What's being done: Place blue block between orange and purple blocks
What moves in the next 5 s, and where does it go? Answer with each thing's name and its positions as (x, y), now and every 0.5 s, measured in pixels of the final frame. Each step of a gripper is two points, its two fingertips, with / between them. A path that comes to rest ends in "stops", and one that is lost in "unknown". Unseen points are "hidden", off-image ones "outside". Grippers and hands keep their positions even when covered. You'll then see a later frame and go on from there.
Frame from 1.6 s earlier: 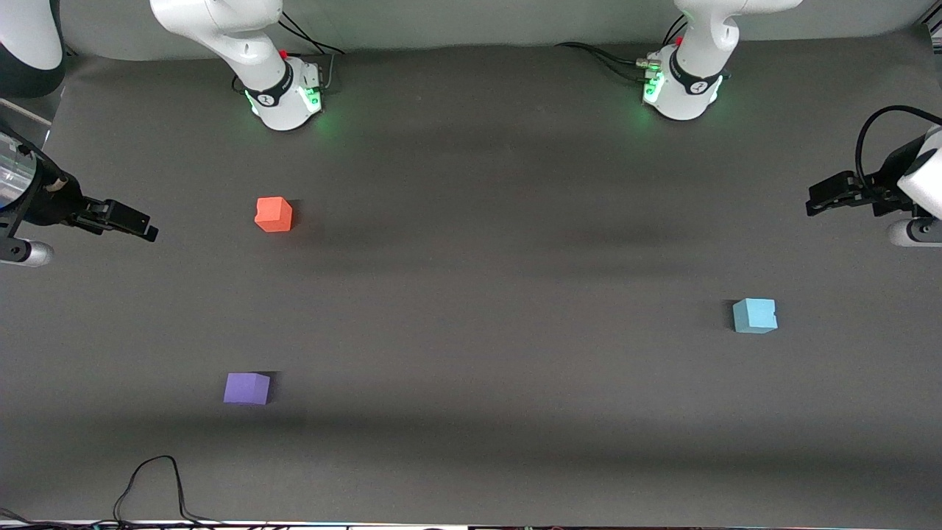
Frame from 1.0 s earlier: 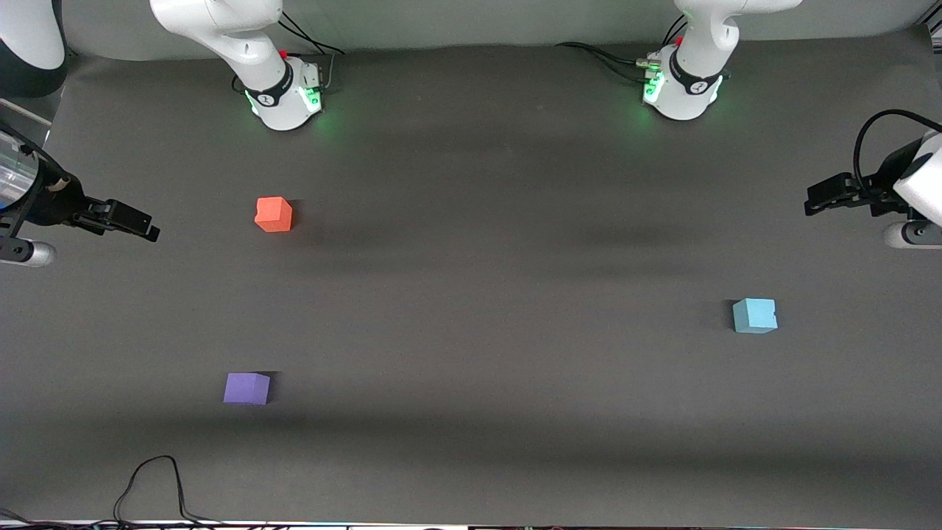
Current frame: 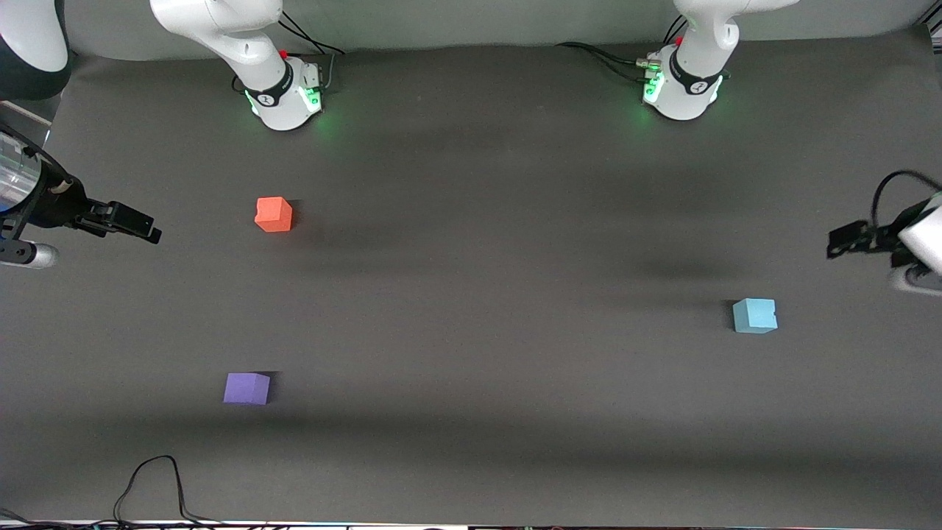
light blue block: (755, 315) (755, 315) (755, 315) (755, 315) (762, 314) (752, 309) (660, 296) (556, 277) (456, 259) stops
robot's left gripper: (834, 251)/(894, 259) (776, 292)/(825, 300) (749, 309)/(793, 316) (737, 310)/(779, 317) (745, 316)/(770, 320) (764, 307)/(793, 309) (634, 288)/(662, 285) (482, 261)/(507, 257) (443, 255)/(465, 253) (434, 262)/(470, 259) (509, 278)/(557, 271)
robot's right gripper: (109, 231)/(157, 237) (140, 229)/(191, 231) (150, 215)/(201, 217) (141, 209)/(192, 212) (126, 225)/(176, 230) (121, 232)/(171, 239) (136, 239)/(185, 245) (144, 241)/(193, 247) (151, 244)/(200, 250) (151, 244)/(200, 250) (204, 237)/(253, 238)

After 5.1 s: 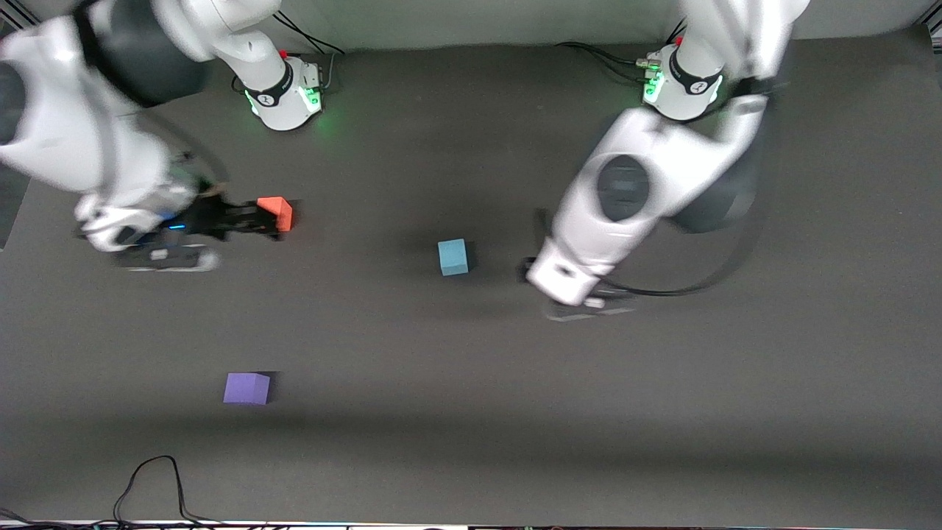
light blue block: (453, 258) (453, 258) (453, 258) (434, 261) (380, 269) (326, 277) (299, 284) (284, 290) (269, 297) stops
robot's left gripper: (540, 281)/(589, 273) (716, 260)/(770, 254) (801, 229)/(858, 227) (804, 210)/(864, 209) (797, 214)/(858, 213) stops
robot's right gripper: (231, 235)/(280, 235) (423, 244)/(467, 240) (430, 262)/(470, 259) (436, 257)/(474, 253) (439, 258)/(462, 256) (349, 268)/(375, 268) (240, 279)/(262, 278) (253, 291)/(274, 289) (258, 295)/(279, 293) (244, 301)/(279, 296) (228, 278)/(270, 273)

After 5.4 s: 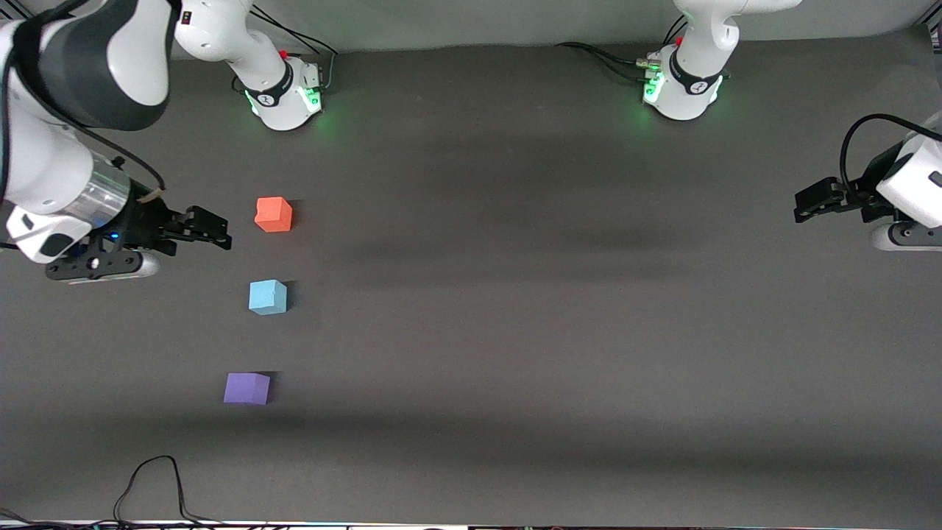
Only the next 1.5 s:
robot's right gripper: (177, 249)/(227, 243) (136, 260)/(185, 257) (112, 249)/(163, 243) (109, 196)/(159, 189)

